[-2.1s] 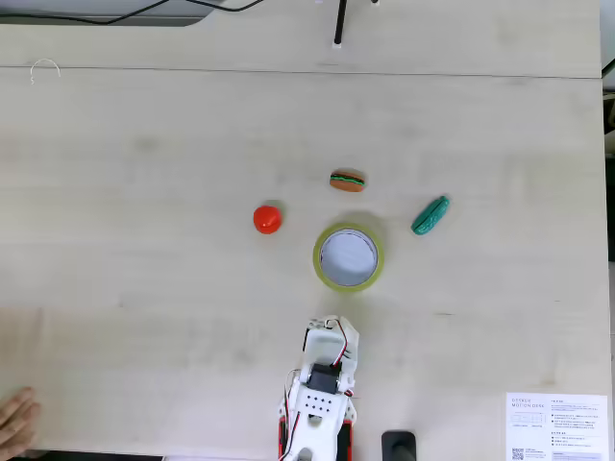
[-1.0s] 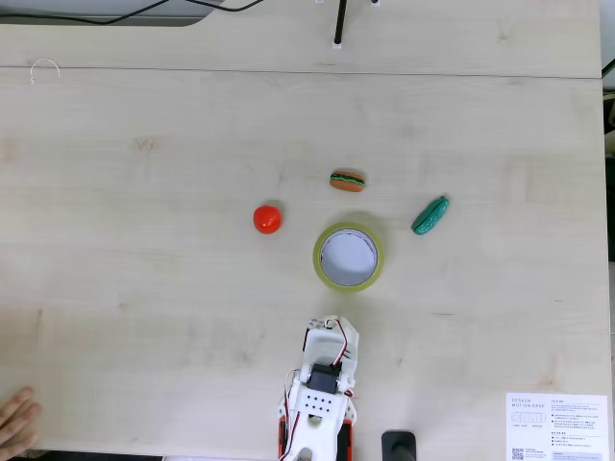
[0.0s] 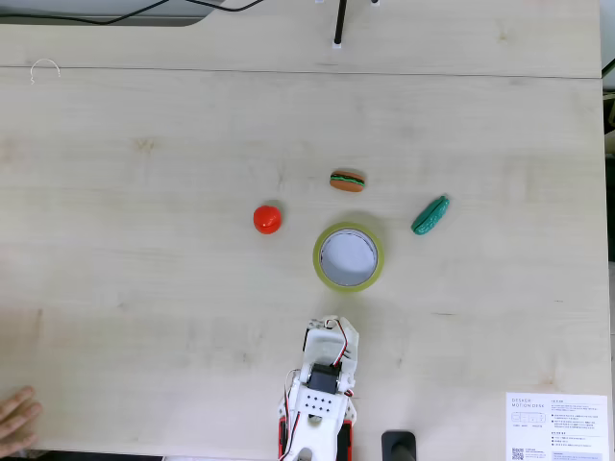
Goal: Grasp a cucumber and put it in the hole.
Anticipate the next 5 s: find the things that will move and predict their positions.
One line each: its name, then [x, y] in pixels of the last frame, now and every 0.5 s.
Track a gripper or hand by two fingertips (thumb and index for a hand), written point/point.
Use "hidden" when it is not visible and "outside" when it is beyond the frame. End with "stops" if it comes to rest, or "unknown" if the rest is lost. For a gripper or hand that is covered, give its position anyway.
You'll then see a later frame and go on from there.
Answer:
gray cylindrical object: hidden hidden hidden hidden hidden hidden hidden [2, 216] [9, 216] [15, 215] [19, 218]
human hand: [1, 404]/[32, 390] outside outside outside outside outside outside outside outside outside [12, 207]/[3, 194]
gripper: [343, 320]/[343, 320] [343, 320]/[343, 320] [343, 320]/[343, 320] [344, 319]/[344, 319] [360, 290]/[360, 290] [409, 241]/[409, 241] [421, 225]/[416, 221] [434, 222]/[413, 204] [443, 231]/[418, 206] stops

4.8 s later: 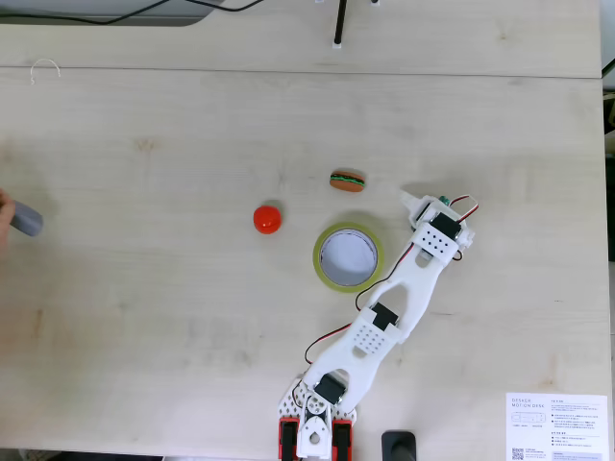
green toy cucumber: [430, 215] [430, 214] [430, 214] [430, 214] [433, 220] [435, 229] hidden [449, 221] [410, 224] [365, 235] [345, 244]
gray cylindrical object: [18, 215] [19, 222] [16, 232] [13, 233] [12, 237] [8, 230] [3, 225] hidden hidden hidden hidden
human hand: [11, 205]/[3, 192] [14, 210]/[4, 197] [12, 217]/[4, 205] [10, 217]/[3, 207] [8, 220]/[2, 211] outside outside outside outside outside outside
gripper: [444, 229]/[415, 201] [446, 227]/[426, 207] [444, 232]/[428, 216] [438, 235]/[426, 225] [436, 238]/[432, 234] [433, 241]/[430, 238] [441, 232]/[438, 228] [451, 222]/[447, 218] [416, 226]/[411, 223] [351, 243]/[345, 241] [349, 246]/[343, 244]

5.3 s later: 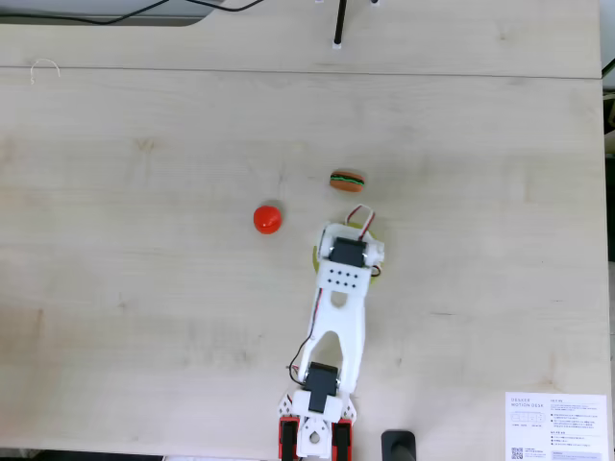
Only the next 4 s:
gripper: [355, 248]/[330, 239] [365, 251]/[304, 224] [362, 258]/[316, 238] [353, 294]/[340, 288] [344, 327]/[344, 327] [343, 329]/[343, 329] [345, 321]/[345, 321] stops

